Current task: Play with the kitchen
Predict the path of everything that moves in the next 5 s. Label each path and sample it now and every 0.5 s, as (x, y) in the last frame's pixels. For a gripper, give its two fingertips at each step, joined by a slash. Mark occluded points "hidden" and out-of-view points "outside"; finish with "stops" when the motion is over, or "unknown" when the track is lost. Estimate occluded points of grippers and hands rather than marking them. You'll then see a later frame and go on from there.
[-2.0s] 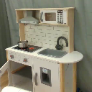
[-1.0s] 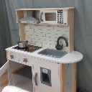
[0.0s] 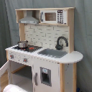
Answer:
white oven door with window: (3, 78) (3, 78) (3, 78) (3, 78) (3, 78) (3, 78) (3, 78) (3, 78) (3, 78) (6, 79) (9, 79)
gripper: outside outside outside outside outside outside outside outside outside (1, 72)/(2, 80) (9, 72)/(10, 80)

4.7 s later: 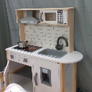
white oven door with window: (7, 79) (10, 79) (14, 79) (17, 79) (19, 79) (21, 78) stops
gripper: (4, 72)/(5, 80) (11, 71)/(12, 79) (14, 69)/(15, 77) (19, 69)/(19, 77) (23, 68)/(23, 76) (16, 66)/(17, 74) (14, 63)/(16, 71) (12, 60)/(15, 68) (12, 57)/(15, 65) (12, 54)/(16, 61) (12, 52)/(17, 59)

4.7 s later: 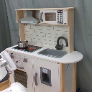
gripper: (12, 54)/(17, 61) (11, 52)/(17, 58) (9, 53)/(15, 58) (6, 54)/(13, 59) (5, 54)/(11, 58) (6, 56)/(12, 58) (6, 56)/(13, 57) (4, 48)/(10, 50) (3, 50)/(9, 53) (6, 52)/(12, 54) (8, 54)/(14, 55)

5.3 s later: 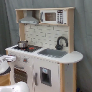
gripper: (9, 55)/(15, 56) (9, 56)/(15, 57) (12, 57)/(12, 57) (12, 57)/(12, 57) (12, 57)/(12, 57) (12, 57)/(12, 57) (12, 57)/(12, 57) (12, 57)/(12, 57) (12, 56)/(12, 56) (12, 57)/(12, 57) (10, 53)/(13, 60)

